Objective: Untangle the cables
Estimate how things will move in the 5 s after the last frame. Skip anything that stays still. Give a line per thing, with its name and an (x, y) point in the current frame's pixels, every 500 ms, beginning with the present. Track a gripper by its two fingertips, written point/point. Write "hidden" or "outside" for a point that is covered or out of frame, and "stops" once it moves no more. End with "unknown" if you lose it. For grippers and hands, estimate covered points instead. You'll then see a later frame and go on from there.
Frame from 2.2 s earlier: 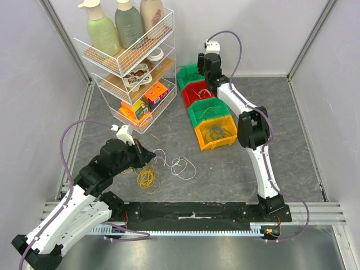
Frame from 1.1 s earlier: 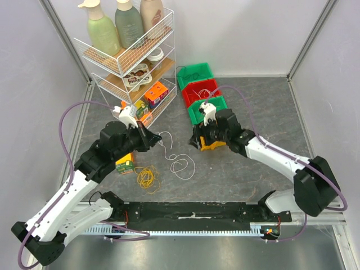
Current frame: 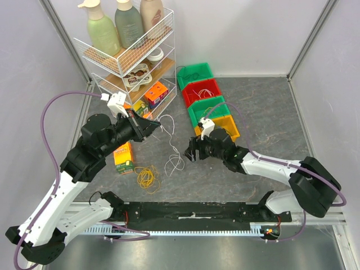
white cable: (172, 148) (170, 148) (180, 142) (183, 141) (174, 151) (183, 143) (168, 149) (172, 155) (164, 154) (159, 154) (165, 143)
robot's left gripper: (160, 122)/(160, 122) (158, 123)/(158, 123) (159, 140)/(168, 139) (162, 130)/(175, 135) (182, 136)/(193, 146) (187, 135)/(187, 135) (173, 136)/(173, 136) (174, 142)/(174, 142) (170, 146)/(170, 146) (169, 144)/(169, 144) (151, 144)/(164, 134)
robot's right gripper: (183, 153)/(194, 148) (173, 160)/(175, 159) (186, 128)/(186, 128) (179, 127)/(179, 127) (172, 123)/(172, 123) (178, 121)/(182, 121) (199, 129)/(212, 123) (165, 156)/(173, 143) (164, 152)/(168, 149) (161, 154)/(161, 154) (170, 142)/(170, 142)

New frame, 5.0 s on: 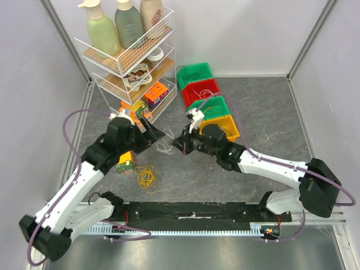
white cable: (165, 143) (178, 123) (189, 105) (198, 91) stops
thin yellow cable: (147, 178) (147, 178) (147, 178) (148, 178) (151, 177) (156, 173) (172, 160) (179, 154) (168, 131) (163, 112) (168, 134)
thicker yellow cable: (146, 178) (146, 178) (146, 178) (147, 177) (149, 176) (154, 171) (170, 160) (176, 156) (178, 169) stops
robot's left gripper: (151, 143)/(163, 134) (135, 142)/(149, 135) (140, 145)/(153, 140) (140, 160)/(154, 153) (143, 168)/(154, 163) (159, 162)/(159, 162) (172, 148)/(172, 148) (178, 143)/(178, 143) (159, 118)/(159, 118) (151, 107)/(151, 107) (159, 112)/(159, 112)
robot's right gripper: (171, 141)/(171, 141) (197, 86)/(197, 86) (200, 86)/(200, 86) (203, 92)/(207, 92) (191, 110)/(199, 108) (184, 159)/(193, 152) (183, 152)/(190, 146) (174, 156)/(179, 149) (176, 158)/(181, 155) (183, 155)/(195, 148) (179, 142)/(189, 128)

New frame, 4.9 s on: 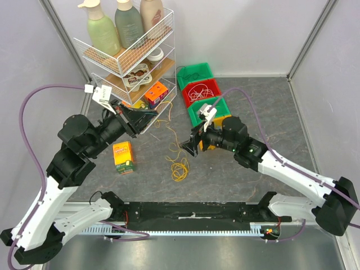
thin yellow cable: (168, 134) (170, 134) (168, 137) (158, 142) (162, 138) (181, 120) (192, 105) (206, 109) (209, 110) stops
robot's left gripper: (158, 111)/(158, 111) (165, 118)/(165, 118) (165, 116)/(165, 116) (160, 108)/(160, 108) (153, 101)/(153, 101) (160, 133)/(165, 131) (154, 136)/(165, 132) (153, 142)/(164, 139) (156, 146)/(166, 144) (165, 161)/(176, 159) (170, 166)/(180, 165)
robot's right gripper: (180, 144)/(191, 131) (168, 132)/(175, 117) (163, 132)/(163, 131) (163, 142)/(163, 142) (171, 137)/(171, 137) (194, 108)/(194, 108) (203, 95)/(203, 95) (218, 99)/(218, 99) (223, 105)/(223, 105) (221, 106)/(221, 106) (195, 116)/(204, 111)

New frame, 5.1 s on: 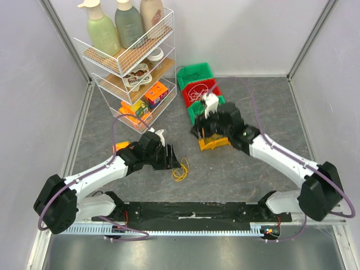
thicker yellow cable: (179, 170) (179, 170) (179, 170) (180, 168) (187, 131) (178, 159) (173, 144) (178, 145) (177, 143) (178, 140) (177, 138)
robot's left gripper: (170, 167)/(180, 166) (168, 171)/(175, 170) (171, 165)/(181, 165) (177, 159)/(177, 159) (164, 145)/(172, 145) (149, 140)/(162, 140) (158, 146)/(170, 145) (164, 146)/(173, 147) (167, 148)/(172, 148) (171, 149)/(172, 149) (168, 154)/(168, 154)
robot's right gripper: (190, 131)/(198, 126) (187, 166)/(190, 164) (186, 166)/(189, 165) (191, 162)/(191, 162) (191, 122)/(191, 122) (184, 150)/(184, 150) (177, 130)/(177, 130) (177, 129)/(177, 129) (177, 129)/(177, 129) (181, 120)/(181, 120) (187, 114)/(187, 114)

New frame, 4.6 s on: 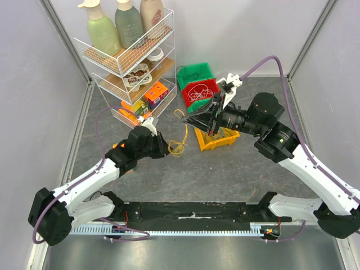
thicker yellow cable: (179, 139) (177, 138) (182, 136) (212, 143) (237, 158) (218, 159) (199, 160) (184, 159) (174, 154) (168, 151) (167, 150)
robot's left gripper: (171, 149)/(172, 149) (166, 154)/(166, 154) (156, 154)/(157, 153) (142, 160)/(148, 157) (147, 152)/(156, 150) (165, 132)/(172, 139) (177, 128)/(182, 139) (191, 134)/(194, 141) (184, 128)/(184, 128) (171, 123)/(171, 123) (170, 123)/(170, 123)
robot's right gripper: (182, 118)/(182, 118) (188, 113)/(188, 113) (203, 111)/(203, 111) (242, 107)/(242, 107) (225, 108)/(225, 108) (207, 114)/(207, 114) (188, 120)/(188, 120) (185, 124)/(185, 124) (188, 126)/(200, 115) (183, 154)/(193, 143) (176, 170)/(183, 164)

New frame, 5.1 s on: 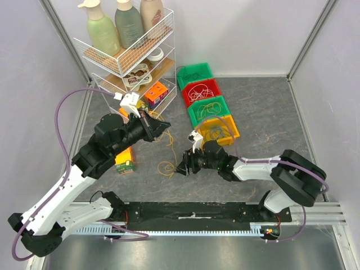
thicker yellow cable: (166, 150) (164, 149) (165, 148) (168, 148) (171, 147) (174, 150) (177, 154) (185, 123) (196, 99) (204, 103) (206, 106)
robot's left gripper: (169, 123)/(169, 123) (164, 128)/(164, 128) (167, 136)/(167, 136) (174, 142)/(176, 144) (178, 141)/(181, 142) (178, 142)/(181, 143) (179, 140)/(183, 141) (151, 137)/(160, 143) (150, 139)/(161, 143) (152, 139)/(162, 143) (157, 139)/(168, 143)
robot's right gripper: (174, 170)/(181, 165) (176, 161)/(176, 161) (174, 148)/(174, 148) (179, 147)/(179, 147) (178, 149)/(178, 149) (182, 145)/(182, 145) (182, 145)/(182, 145) (190, 109)/(190, 109) (205, 79)/(205, 79) (215, 95)/(215, 95) (218, 98)/(218, 98)

